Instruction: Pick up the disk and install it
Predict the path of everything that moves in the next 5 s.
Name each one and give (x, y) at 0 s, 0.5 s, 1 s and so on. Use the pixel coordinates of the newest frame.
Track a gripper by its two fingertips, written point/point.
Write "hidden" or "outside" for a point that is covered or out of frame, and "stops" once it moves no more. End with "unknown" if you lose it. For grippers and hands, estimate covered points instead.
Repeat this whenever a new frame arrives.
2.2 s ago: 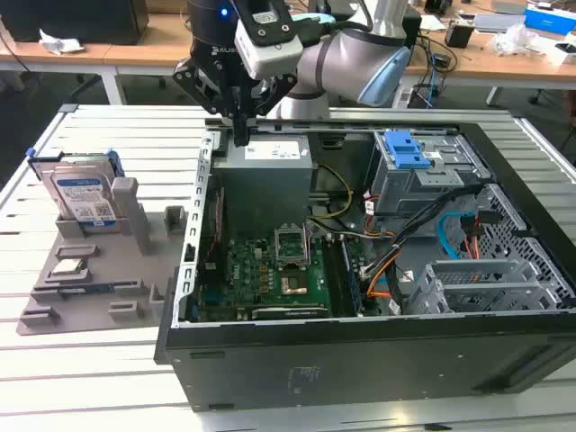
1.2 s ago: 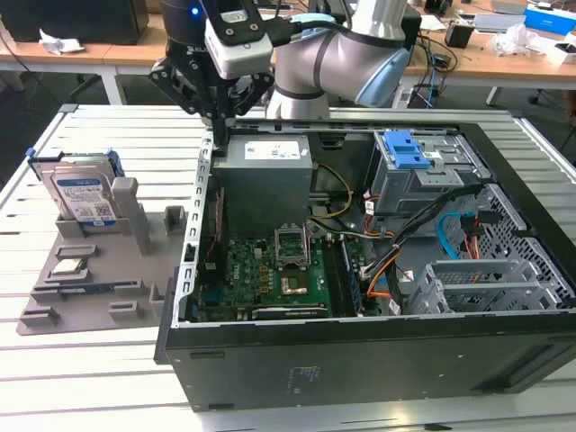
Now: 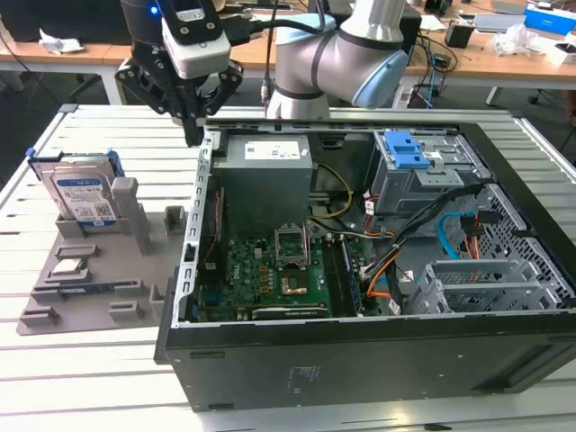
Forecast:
gripper: (186, 143)/(186, 143) (176, 143)/(175, 143) (167, 143)/(167, 143) (156, 143)/(155, 143) (146, 143)/(146, 143) (134, 143)/(133, 143) (125, 143)/(124, 143) (118, 143)/(117, 143) (110, 143)/(109, 143) (98, 143)/(97, 143) (90, 143)/(89, 143)

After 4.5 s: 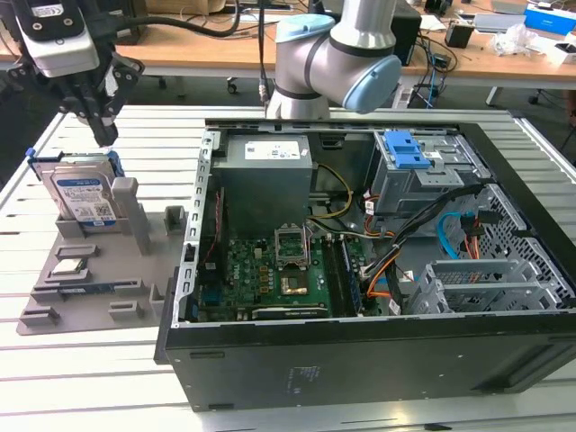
gripper: (98, 143)/(97, 143) (90, 143)/(89, 143) (83, 143)/(82, 143) (75, 143)/(75, 143) (68, 143)/(67, 143) (61, 143)/(60, 143) (54, 143)/(53, 143) (49, 142)/(49, 142) (29, 142)/(29, 142) (19, 142)/(18, 142) (10, 142)/(9, 142)

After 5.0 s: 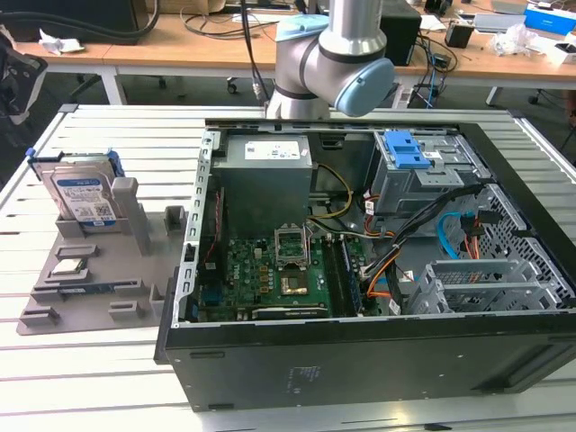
gripper: (10, 142)/(9, 142) (1, 142)/(1, 142) outside outside stops

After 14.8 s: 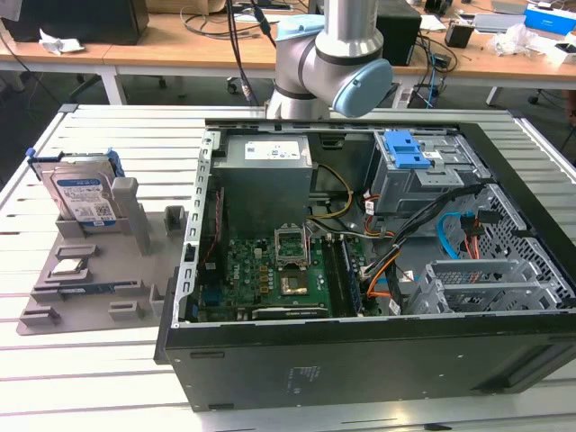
gripper: outside outside outside outside outside outside (4, 101)/outside (7, 97)/outside (13, 92)/outside (15, 89)/outside (17, 87)/(2, 105)

